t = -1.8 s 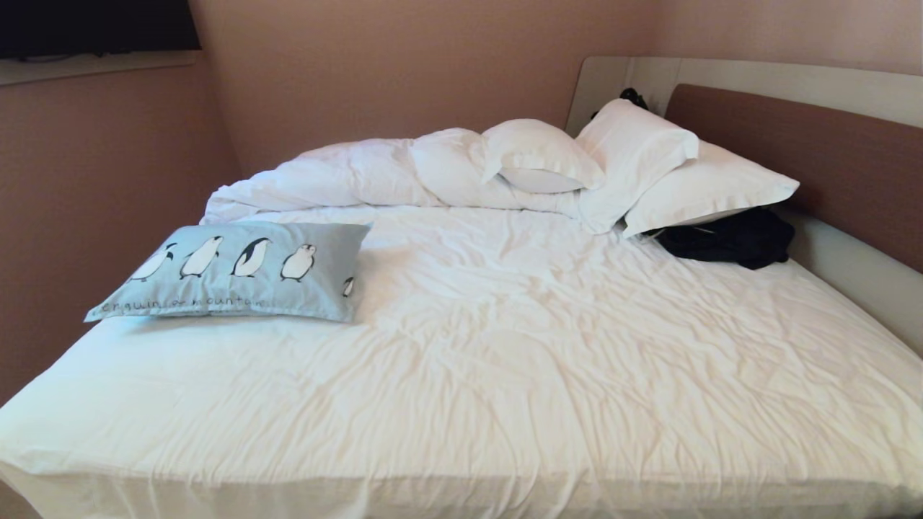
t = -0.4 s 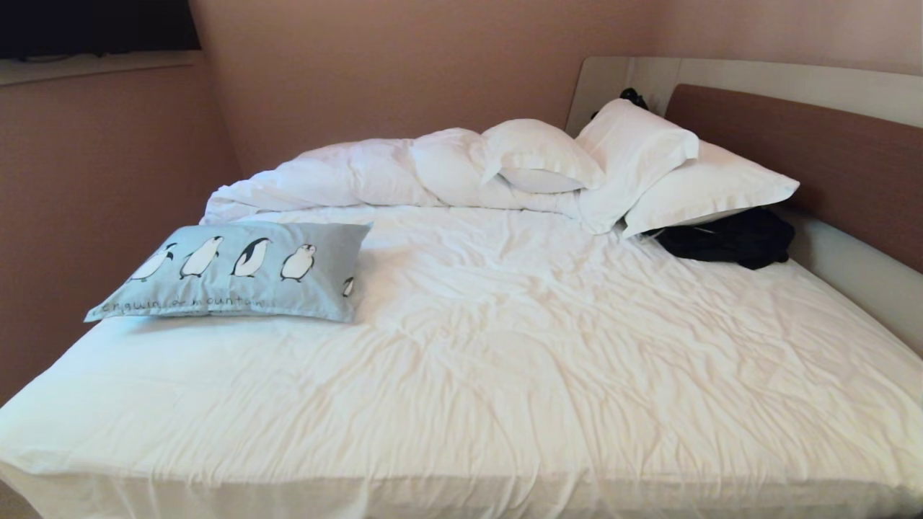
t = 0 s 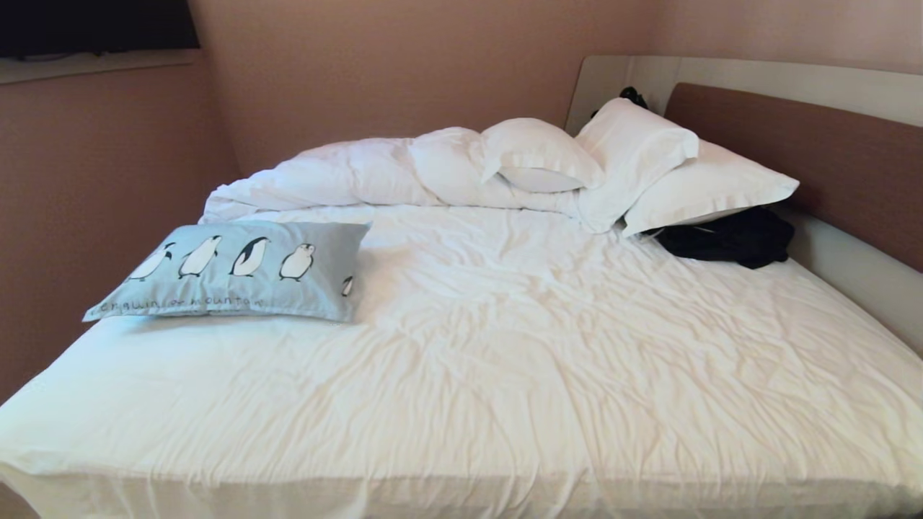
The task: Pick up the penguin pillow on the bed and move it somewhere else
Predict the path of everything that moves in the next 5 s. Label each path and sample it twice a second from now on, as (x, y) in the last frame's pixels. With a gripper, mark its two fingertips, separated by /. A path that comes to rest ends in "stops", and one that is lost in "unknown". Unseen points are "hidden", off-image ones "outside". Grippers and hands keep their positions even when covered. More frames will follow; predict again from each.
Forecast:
blue penguin pillow: (239, 271) (266, 272) (304, 272) (342, 272) (381, 273) (423, 274) (463, 275) (498, 275) (499, 277) (501, 290) (502, 301)

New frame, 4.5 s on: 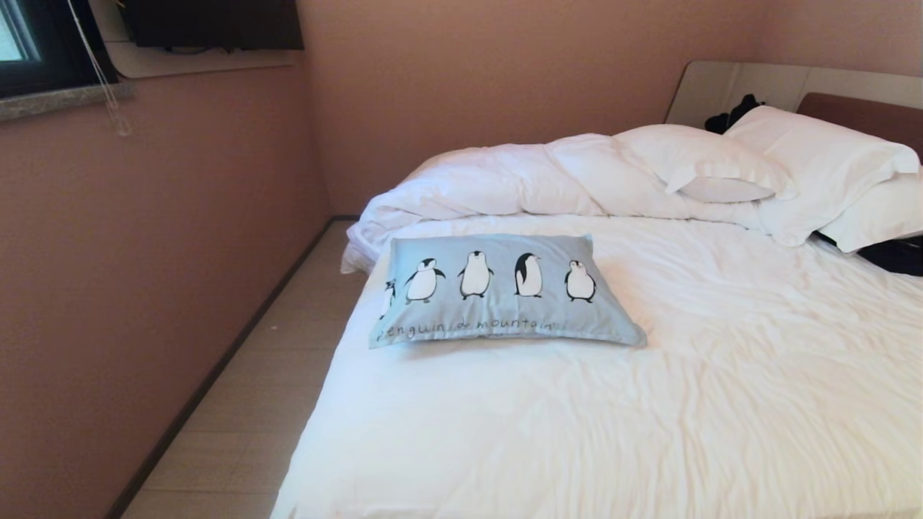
blue penguin pillow: (500, 290) (502, 301) (503, 311) (505, 321) stops
robot's right gripper: outside outside outside outside outside outside outside (870, 449)/(870, 449) (894, 410)/(894, 410) outside outside

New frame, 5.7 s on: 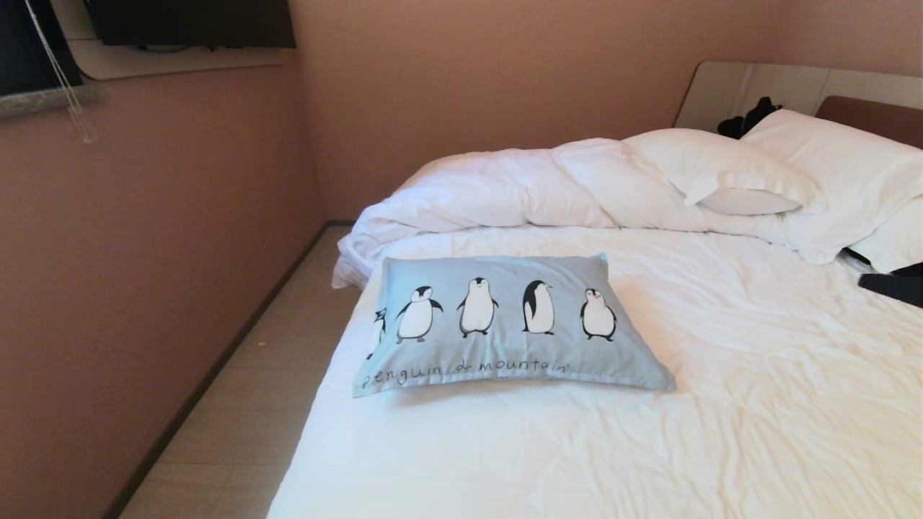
robot's right gripper: (848, 275)/(848, 275) (693, 305)/(693, 305) (638, 310)/(638, 310) (610, 335)/(611, 335) (589, 316)/(592, 316) (566, 319)/(596, 320) (553, 327)/(593, 328) (557, 334)/(592, 335) (575, 335)/(575, 335) (583, 334)/(583, 334) (621, 346)/(621, 346)

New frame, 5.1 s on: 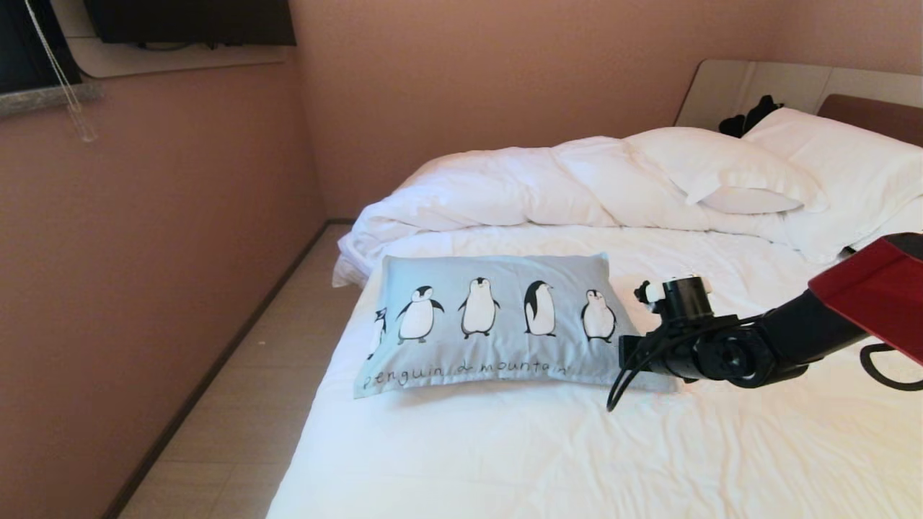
robot's right gripper: (627, 350)/(627, 350) (654, 360)/(654, 360) (668, 378)/(668, 378) (654, 388)/(677, 379) (629, 377)/(667, 356) (628, 385)/(670, 358) (625, 382)/(669, 355) (625, 373)/(663, 352) (643, 365)/(643, 364) (630, 365)/(630, 364) (588, 395)/(589, 395)

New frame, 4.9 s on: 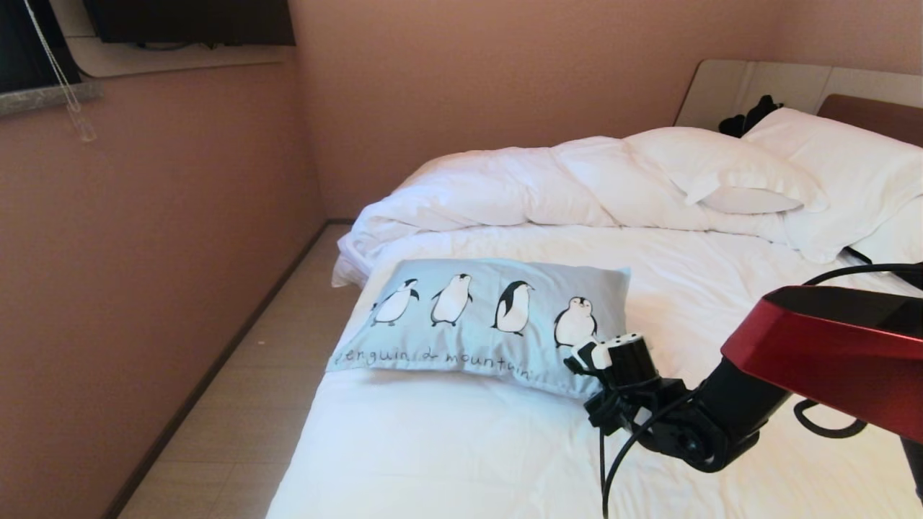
blue penguin pillow: (495, 324) (490, 336) (485, 347) (483, 354) (484, 365) stops
robot's right gripper: (602, 384)/(602, 384) (547, 419)/(547, 419) (509, 458)/(509, 458) (495, 495)/(518, 461) (495, 461)/(539, 403) (551, 300)/(585, 287) (587, 332)/(588, 332) (590, 359)/(613, 357) (596, 365)/(639, 357) (641, 392)/(696, 366) (642, 421)/(688, 381)

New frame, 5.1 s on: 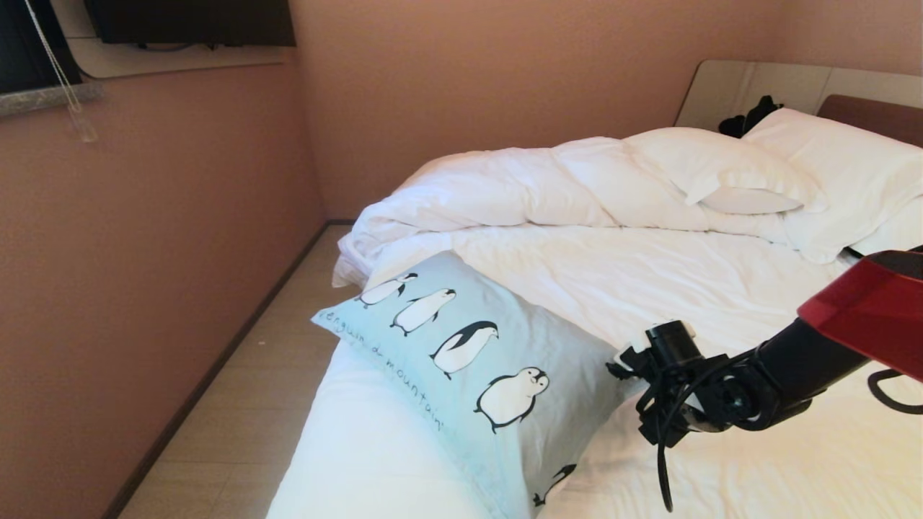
blue penguin pillow: (485, 372) (485, 372) (485, 372) (485, 372) (485, 372) (475, 376) (464, 378) (482, 376) stops
robot's right gripper: (639, 424)/(683, 383) (621, 407)/(661, 366) (615, 393)/(657, 353) (617, 381)/(644, 357) (630, 370)/(630, 370) (606, 374)/(606, 374) (588, 386)/(588, 386) (621, 408)/(621, 408) (625, 418)/(625, 418) (618, 368)/(618, 368) (655, 387)/(655, 387)

